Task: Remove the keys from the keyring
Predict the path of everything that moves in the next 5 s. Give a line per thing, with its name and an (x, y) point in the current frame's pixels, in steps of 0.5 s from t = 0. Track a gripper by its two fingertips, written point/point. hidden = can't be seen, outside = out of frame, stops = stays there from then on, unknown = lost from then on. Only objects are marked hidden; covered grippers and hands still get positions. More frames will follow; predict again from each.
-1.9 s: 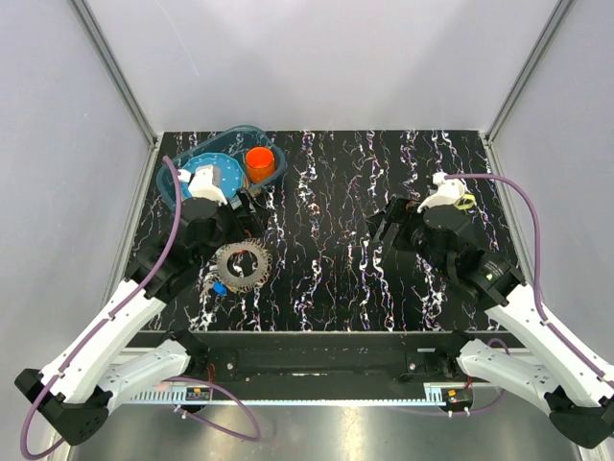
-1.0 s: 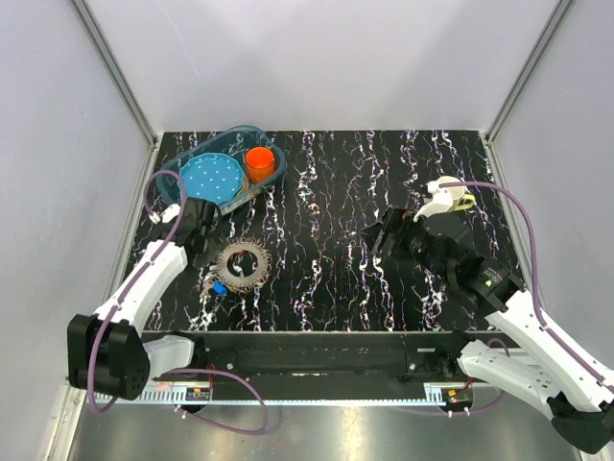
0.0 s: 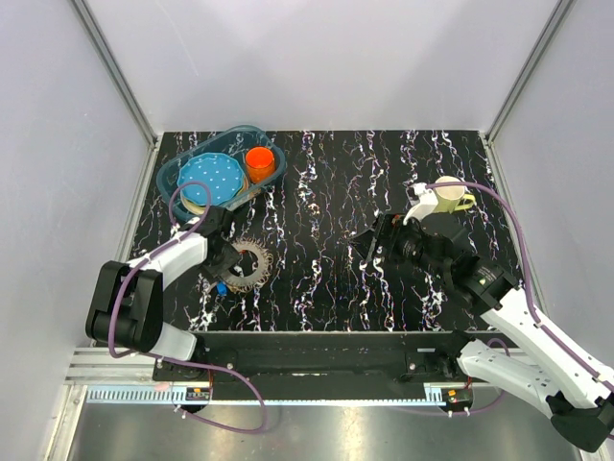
metal disc keyring with tagged keys: (244, 265) (246, 264) (255, 263) (266, 261) (277, 259) (289, 257) (305, 258) (313, 278) (315, 264) (306, 221) (303, 204)
robot's left gripper: (219, 278)/(232, 266) (222, 276)/(231, 268) (233, 275)/(240, 271) (243, 269)/(249, 265) (254, 265)/(261, 261) (259, 263)/(279, 254) (268, 227)/(287, 239) (297, 263)/(300, 274) (301, 262)/(301, 262) (290, 221)/(291, 222) (290, 210)/(290, 210)
robot's right gripper: (351, 240)/(377, 239) (347, 241)/(373, 239) (333, 233)/(357, 231) (307, 241)/(327, 242) (293, 247)/(310, 250) (301, 248)/(305, 248) (314, 247)/(317, 242) (317, 265)/(317, 258) (319, 247)/(326, 228) (335, 249)/(348, 233) (328, 245)/(340, 229)

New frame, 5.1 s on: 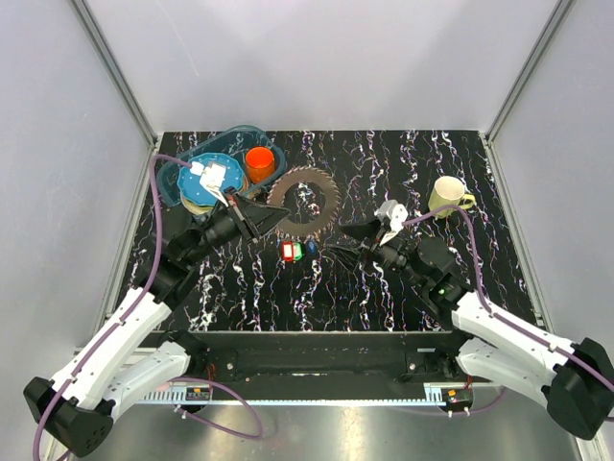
metal disc keyring with tagged keys: (303, 203) (303, 198) (302, 197) (300, 196) (301, 196) (303, 201) (303, 205) (296, 214) (291, 222) (292, 232) (314, 245)
robot's left gripper: (290, 209)/(290, 209) (289, 205)/(290, 205) (289, 205)/(289, 205) (288, 204)/(288, 204) (288, 204)/(288, 204) (290, 210)/(290, 210) (290, 212)/(290, 212) (282, 221)/(282, 221) (280, 229)/(281, 229) (261, 241)/(273, 237) (256, 233)/(272, 235)
robot's right gripper: (326, 244)/(338, 227) (316, 243)/(328, 226) (314, 237)/(325, 223) (316, 232)/(329, 218) (310, 239)/(324, 222) (310, 240)/(321, 223) (313, 235)/(316, 229) (320, 237)/(320, 237) (321, 241)/(321, 241) (316, 231)/(316, 231) (311, 232)/(311, 232)

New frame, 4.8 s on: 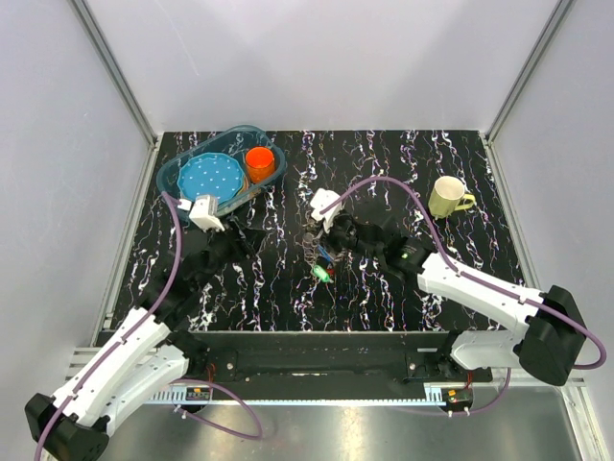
metal disc keyring with tagged keys: (318, 244) (308, 248) (298, 254) (306, 270) (308, 285) (313, 291) (316, 288) (314, 284) (313, 286) (314, 288) (316, 291)
robot's left gripper: (249, 233)/(265, 232) (284, 249)/(293, 255) (297, 249)/(302, 256) (298, 258)/(303, 270) (307, 276)/(309, 289) (313, 281)/(314, 292) (316, 283)/(316, 283) stops
robot's right gripper: (310, 227)/(310, 227) (312, 250)/(312, 250) (309, 251)/(309, 251) (310, 269)/(310, 269) (313, 279)/(313, 279) (314, 283)/(314, 283) (319, 283)/(319, 283) (323, 280)/(323, 279) (323, 287)/(324, 279) (323, 285)/(325, 273) (327, 279)/(330, 267)

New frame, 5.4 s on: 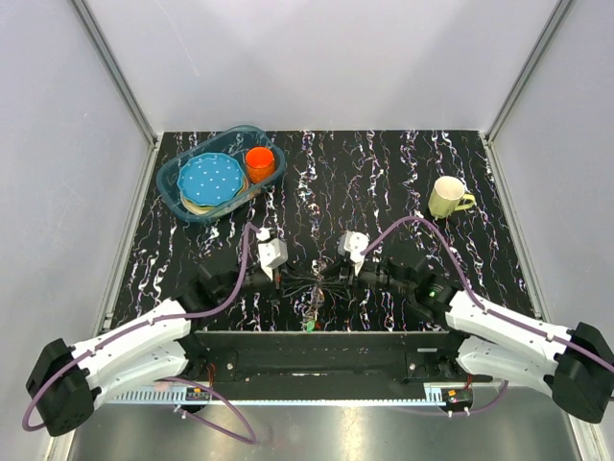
metal disc keyring with tagged keys: (316, 292) (316, 285) (312, 281) (308, 279) (305, 277) (305, 276) (306, 275) (309, 269) (320, 253) (331, 272) (329, 284)
robot's left gripper: (317, 280)/(317, 280) (313, 277)/(313, 277) (309, 273)/(309, 273) (309, 274)/(309, 274) (309, 275)/(309, 275) (309, 274)/(309, 274) (308, 275)/(308, 275) (301, 255)/(309, 263) (288, 241)/(301, 254) (312, 261)/(319, 278) (323, 268)/(325, 283)
robot's right gripper: (317, 283)/(320, 273) (327, 267)/(333, 261) (325, 289)/(332, 282) (314, 297)/(319, 289) (307, 295)/(312, 285) (304, 289)/(307, 282) (306, 284)/(306, 284) (317, 245)/(317, 245) (333, 244)/(333, 244) (343, 259)/(343, 259) (337, 267)/(337, 267)

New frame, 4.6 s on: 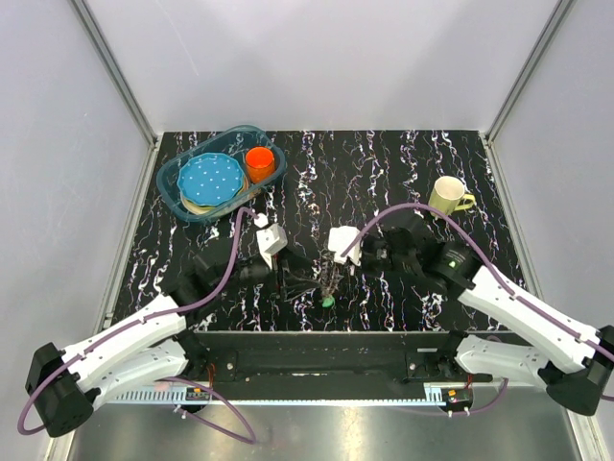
metal disc keyring with tagged keys: (330, 273) (329, 287) (330, 288) (331, 284) stops
robot's left gripper: (315, 265)/(321, 282) (325, 269)/(327, 282) (328, 267)/(330, 280) (323, 262)/(326, 275) (329, 263)/(333, 275) (326, 258)/(331, 268) (327, 256)/(331, 263) (328, 256)/(332, 264) (330, 261)/(330, 261) stops
robot's right gripper: (343, 257)/(343, 257) (336, 268)/(336, 268) (334, 266)/(334, 266) (334, 265)/(334, 265) (334, 261)/(334, 261) (332, 259)/(332, 259) (332, 259)/(332, 259) (333, 260)/(333, 260) (334, 261)/(334, 261) (337, 265)/(337, 265) (337, 269)/(337, 269)

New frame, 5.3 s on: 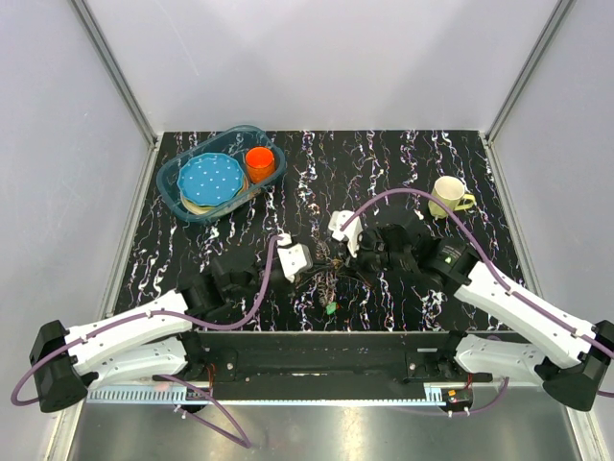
metal disc keyring with tagged keys: (327, 280) (326, 277) (326, 276) (327, 275) (327, 275) (323, 280) (326, 285) (329, 288) (329, 292) stops
robot's left gripper: (329, 266)/(329, 266) (329, 268)/(329, 268) (329, 271)/(329, 271) (331, 270)/(331, 270) (330, 271)/(330, 271) (327, 275)/(327, 275) (330, 284)/(330, 284) (333, 284)/(333, 284) (336, 285)/(336, 285) (335, 283)/(335, 283) (333, 279)/(333, 279)
robot's right gripper: (337, 269)/(337, 269) (338, 270)/(338, 270) (342, 273)/(342, 273) (336, 274)/(336, 274) (339, 270)/(339, 270) (338, 274)/(338, 274) (338, 283)/(338, 283) (338, 283)/(338, 283) (340, 286)/(340, 286) (348, 288)/(348, 288) (348, 285)/(348, 285)

